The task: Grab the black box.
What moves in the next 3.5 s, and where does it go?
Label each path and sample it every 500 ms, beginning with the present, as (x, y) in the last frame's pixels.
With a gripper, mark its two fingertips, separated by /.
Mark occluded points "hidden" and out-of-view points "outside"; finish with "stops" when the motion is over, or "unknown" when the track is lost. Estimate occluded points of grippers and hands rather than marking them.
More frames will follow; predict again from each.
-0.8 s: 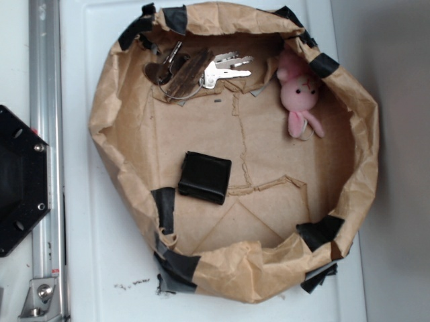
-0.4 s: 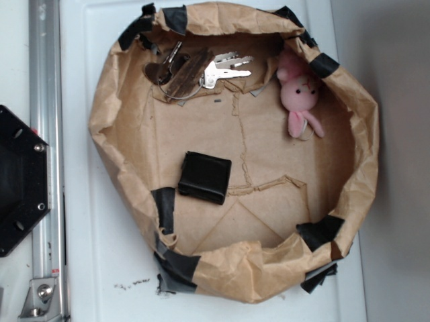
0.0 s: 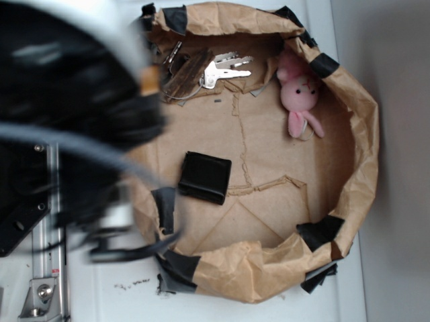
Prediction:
robot gripper: (71, 154)/(128, 144) (166, 123)/(219, 125) (170, 133)/(224, 139) (175, 143)/(229, 153) (180, 153)/(234, 168) (197, 165)/(247, 178) (203, 168)/(247, 177) (171, 142)/(216, 141)

